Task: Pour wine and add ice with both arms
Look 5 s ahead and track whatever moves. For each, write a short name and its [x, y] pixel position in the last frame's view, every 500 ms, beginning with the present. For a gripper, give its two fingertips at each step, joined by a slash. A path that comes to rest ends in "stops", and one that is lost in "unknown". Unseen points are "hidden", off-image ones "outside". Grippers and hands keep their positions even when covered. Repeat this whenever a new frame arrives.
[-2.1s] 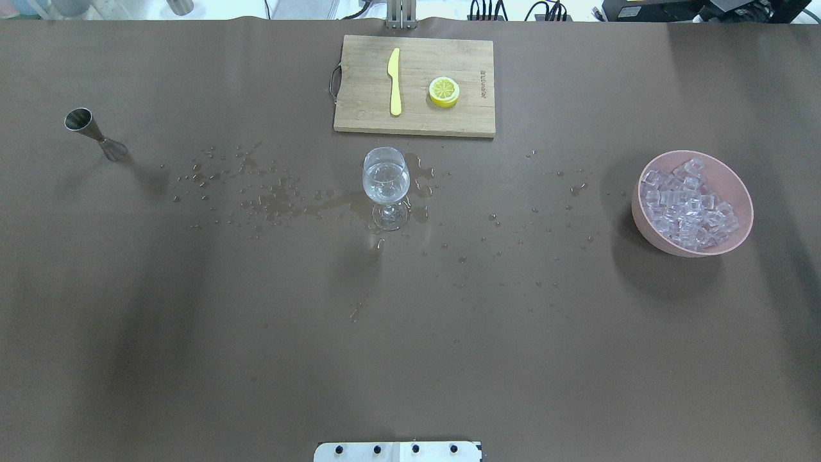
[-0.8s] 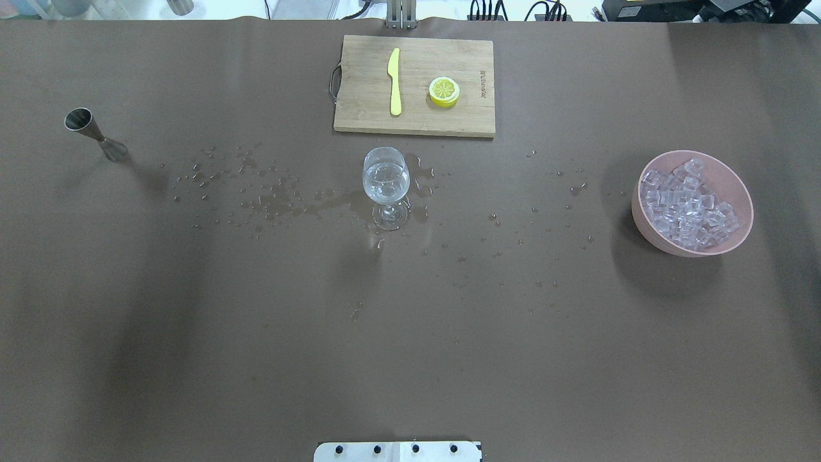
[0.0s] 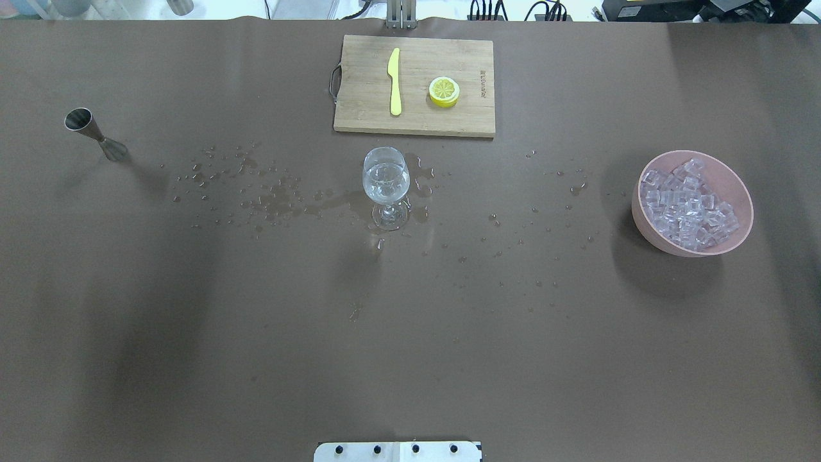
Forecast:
robot's left gripper: outside outside outside outside/[9, 163] outside/[7, 160] [2, 150]/[46, 160] [32, 146]/[77, 153] [55, 136]/[100, 141] [62, 125]/[107, 130] [72, 134]/[116, 138] [83, 135]/[126, 138]

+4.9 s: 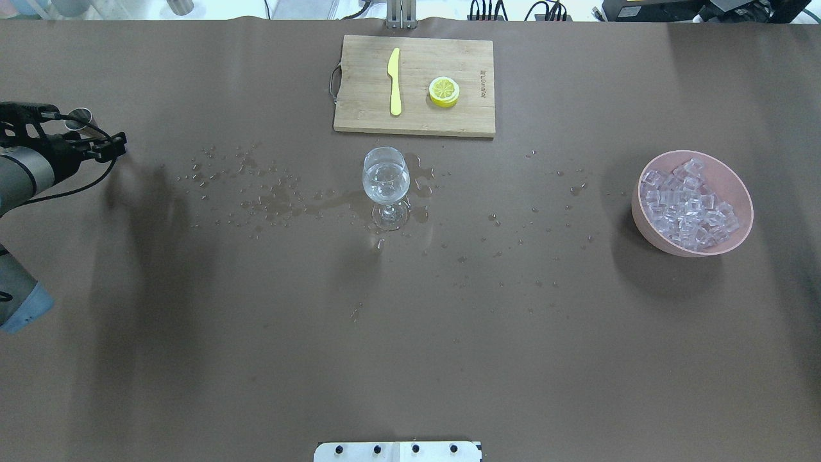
steel jigger: [96, 135] [96, 135] [96, 135] [96, 135] [97, 134] [100, 128] [113, 111] [142, 89] [191, 92] [204, 89] [207, 84]
robot's left gripper: [82, 134]/[125, 138] [86, 136]/[128, 139] [89, 135]/[129, 139] [97, 133]/[123, 135] [94, 130]/[121, 131] [101, 124]/[114, 124] [117, 106]/[130, 107] [151, 82]/[163, 83] [202, 87]/[213, 89] [215, 84]/[226, 86] [219, 79]/[230, 81]

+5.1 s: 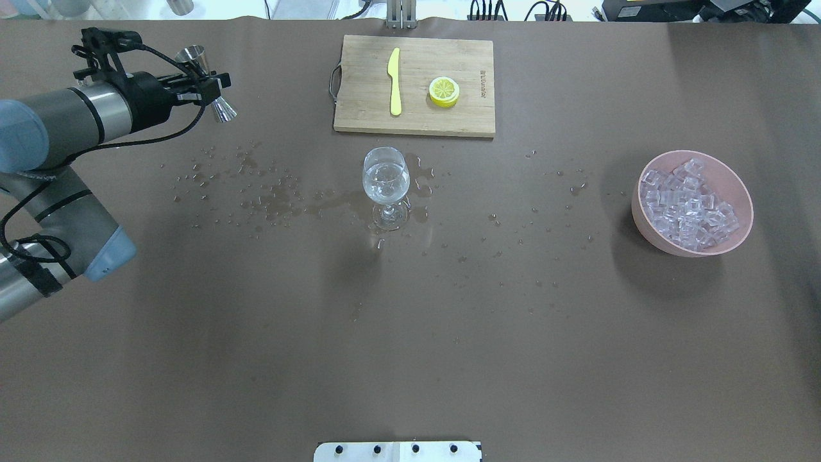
steel jigger: [208, 83] [221, 72] [246, 86] [273, 106] [296, 113] [319, 120] [335, 126] [351, 132] [344, 130] [339, 131] [338, 131]
robot's left gripper: [220, 78]/[231, 80] [233, 69]/[244, 71] [256, 63]/[268, 71] [295, 106]/[308, 116] [308, 104]/[321, 115] [320, 101]/[332, 113] [347, 116]/[357, 129] [349, 117]/[357, 132] [346, 114]/[352, 130] stops

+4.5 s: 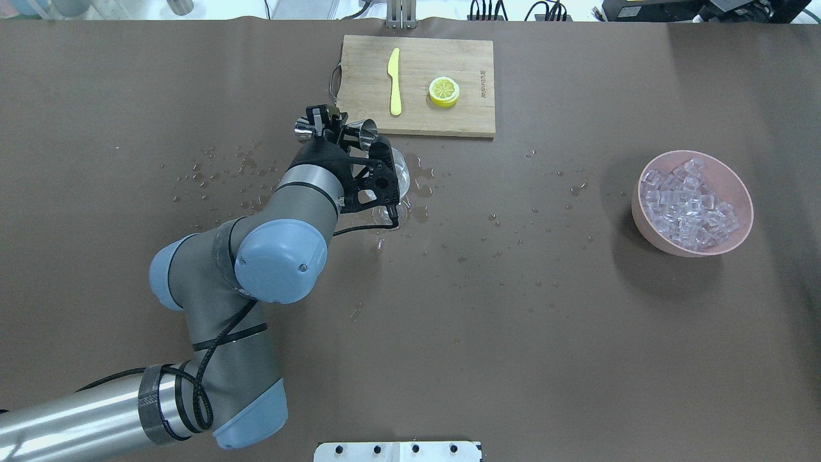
steel jigger: [339, 131] [338, 131] [336, 131] [330, 130] [320, 129] [222, 114] [141, 102] [122, 97] [101, 108] [83, 111] [82, 117]
robot's left gripper: [343, 117]/[346, 133] [345, 116]/[347, 132] [343, 117]/[343, 132] [344, 114]/[342, 130] [316, 108]/[322, 124] [211, 107]/[226, 117] [140, 97]/[156, 103] [124, 90]/[139, 94] [108, 101]/[121, 104] [88, 104]/[101, 105] [86, 111]/[99, 111]

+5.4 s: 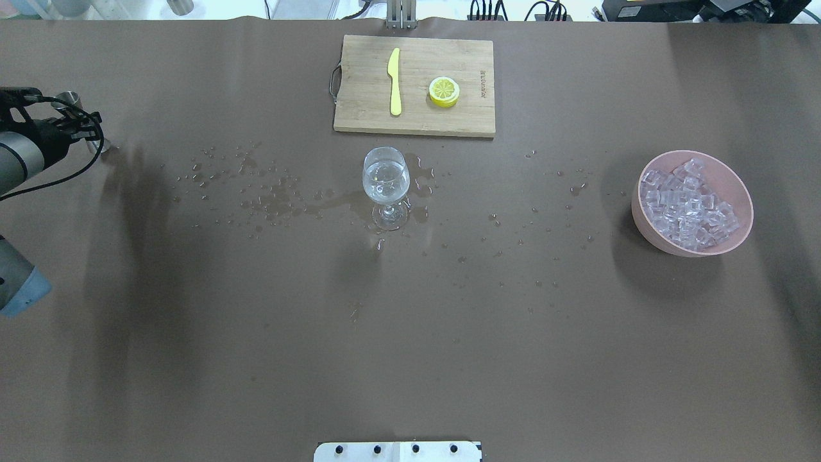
steel jigger: [83, 122] [78, 128] [72, 135] [69, 140] stops
robot's left gripper: [87, 117]/[100, 117] [85, 120]/[98, 120] [77, 125]/[90, 126] [62, 132]/[88, 132] [39, 141]/[83, 143] [30, 168]/[72, 171] outside/[9, 135] outside outside stops
robot's right gripper: outside outside outside outside outside outside [820, 131]/outside [768, 136]/[806, 131] [691, 190]/[736, 187] [699, 224]/[745, 221] [682, 206]/[727, 204]

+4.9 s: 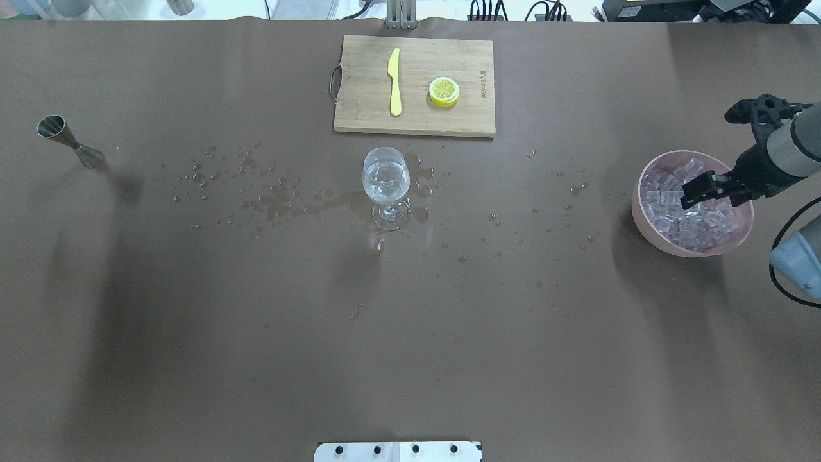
clear ice cube: [684, 201] [683, 201] [677, 196] [670, 189] [606, 179] [506, 167] [407, 155] [384, 153] [384, 154] [384, 161] [384, 170]
robot's right gripper: [684, 209]/[730, 206] [677, 203]/[720, 202] [688, 208]/[699, 207] [679, 202]/[689, 202] [606, 152]/[617, 154] [478, 140]/[490, 145] [389, 145]/[403, 149] [379, 148]/[392, 153] [379, 148]/[392, 153] [367, 142]/[411, 157] [484, 138]/[537, 153]

